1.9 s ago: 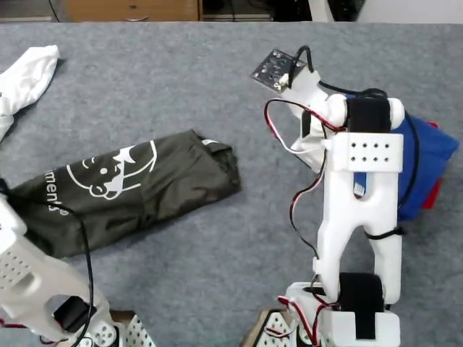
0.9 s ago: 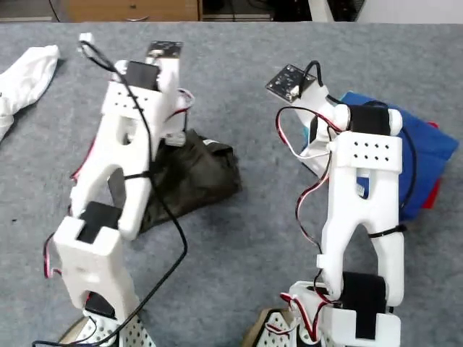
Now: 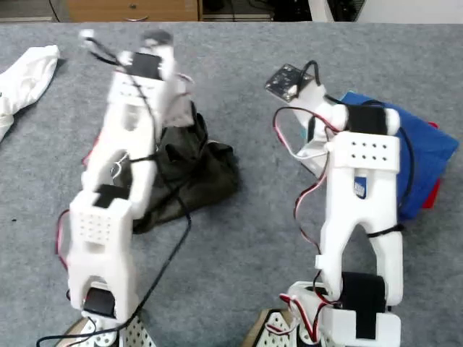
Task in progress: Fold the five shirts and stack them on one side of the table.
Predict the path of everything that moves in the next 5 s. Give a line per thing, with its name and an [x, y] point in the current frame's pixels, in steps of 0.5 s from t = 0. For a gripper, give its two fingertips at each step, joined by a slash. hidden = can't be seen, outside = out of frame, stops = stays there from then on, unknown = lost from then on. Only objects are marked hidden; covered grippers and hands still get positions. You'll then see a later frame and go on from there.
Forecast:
left gripper: [168, 139]/[191, 134] [38, 164]/[56, 155] [2, 199]/[16, 188] [4, 206]/[19, 195] [3, 206]/[18, 195] [3, 206]/[17, 195] [9, 211]/[24, 201] [11, 213]/[27, 202] [12, 213]/[27, 202] [18, 220]/[33, 212] [18, 220]/[33, 212]
right gripper: [327, 182]/[333, 177] [245, 164]/[254, 156] [189, 155]/[202, 144] [181, 157]/[192, 148] [187, 165]/[194, 159] [210, 176]/[216, 171] [192, 170]/[202, 162] [175, 175]/[185, 166] [193, 193]/[201, 186] [211, 197]/[218, 191] [210, 205]/[217, 199]

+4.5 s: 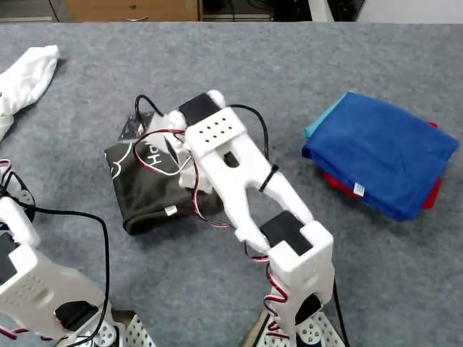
left gripper: [18, 220]/[33, 212] [18, 220]/[33, 212] [27, 210]/[44, 200] [63, 190]/[84, 180] [90, 178]/[111, 168] [105, 175]/[120, 167] [116, 177]/[123, 173] [116, 177]/[123, 173] [115, 175]/[122, 170] stops
right gripper: [211, 197]/[218, 191] [210, 205]/[217, 199] [209, 177]/[220, 168] [210, 152]/[222, 143] [214, 147]/[223, 139] [218, 147]/[226, 141] [221, 151]/[228, 144] [213, 175]/[221, 168] [218, 195]/[226, 188] [230, 178]/[239, 172] [245, 177]/[254, 172]

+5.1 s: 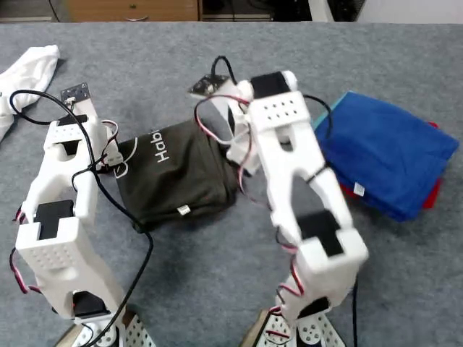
dark olive green printed T-shirt: [174, 173] [174, 173] [174, 173] [171, 172] [177, 166] [193, 154] [256, 120] [347, 111] [380, 119] [384, 133] [384, 136]
left gripper: [114, 173]/[122, 169] [114, 173]/[122, 169] [114, 173]/[122, 169] [114, 173]/[122, 169] [105, 175]/[116, 166] [81, 177]/[101, 158] [77, 178]/[98, 157] [77, 178]/[98, 157] [77, 178]/[98, 157] [77, 178]/[98, 157] [72, 176]/[95, 155]
right gripper: [247, 179]/[257, 173] [236, 208]/[247, 201] [197, 184]/[218, 178] [195, 179]/[209, 174] [203, 172]/[210, 169] [218, 154]/[225, 152] [274, 124]/[281, 123] [365, 118]/[372, 121] [406, 128]/[412, 131] [411, 132]/[425, 140] [403, 136]/[420, 143]

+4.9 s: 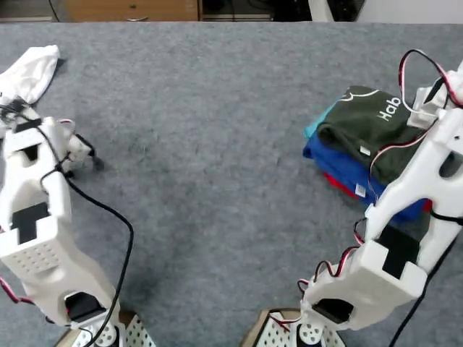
white printed T-shirt: [22, 87] [22, 87] [22, 88] [42, 116] [63, 143] [108, 200] [135, 233] [139, 238] [148, 218] [184, 207] [190, 213]
left gripper: [72, 176]/[95, 155] outside outside outside [90, 130]/[95, 127] [119, 190]/[125, 185] [80, 229]/[92, 213] [34, 234]/[47, 218] [41, 235]/[54, 220] [71, 231]/[80, 220] [71, 231]/[80, 219]
right gripper: [412, 134]/[429, 142] [365, 145]/[382, 150] [346, 147]/[363, 150] [336, 151]/[353, 153] [326, 154]/[343, 155] [298, 164]/[317, 163] [202, 173]/[222, 166] [147, 181]/[160, 174] [182, 160]/[189, 157] [254, 185]/[260, 183] [279, 187]/[287, 183]

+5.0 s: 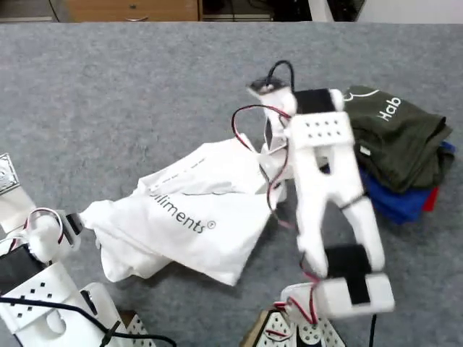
white printed T-shirt: [190, 213] [190, 213] [190, 213] [190, 213] [196, 190] [223, 165] [223, 165] [223, 166] [221, 172] [213, 178] [214, 173]
left gripper: [71, 231]/[80, 219] [67, 234]/[77, 222] [64, 236]/[74, 224] [64, 236]/[74, 224] [63, 234]/[73, 222] [78, 218]/[94, 202] [124, 168]/[157, 159] [145, 169]/[173, 167] [152, 183]/[162, 184] [131, 244]/[137, 246] [130, 230]/[139, 232]
right gripper: [279, 187]/[287, 183] [237, 176]/[252, 169] [201, 168]/[220, 160] [188, 171]/[199, 166] [210, 141]/[217, 139] [254, 114]/[260, 114] [249, 116]/[255, 116] [246, 116]/[253, 116] [246, 116]/[252, 116] [246, 116]/[252, 116] [250, 109]/[256, 109]

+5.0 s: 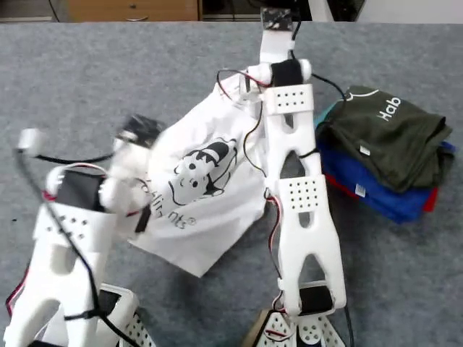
white printed T-shirt: [214, 173] [213, 176] [213, 176] [208, 181] [186, 179] [164, 178] [164, 178] [166, 179] [169, 183] [172, 209] [173, 226]
left gripper: [130, 230]/[139, 232] [109, 197]/[137, 182] [110, 207]/[140, 198] [106, 215]/[114, 213] [78, 191]/[84, 187] [49, 167]/[55, 162] [42, 180]/[58, 173] [60, 205]/[87, 196] [97, 233]/[121, 227] [98, 262]/[108, 263] [78, 269]/[85, 270]
right gripper: [250, 109]/[256, 109] [256, 100]/[271, 100] [233, 106]/[253, 103] [179, 148]/[198, 142] [203, 143]/[217, 139] [228, 138]/[236, 136] [232, 125]/[246, 122] [229, 136]/[248, 131] [225, 169]/[241, 163] [241, 210]/[249, 206] [252, 219]/[259, 215]

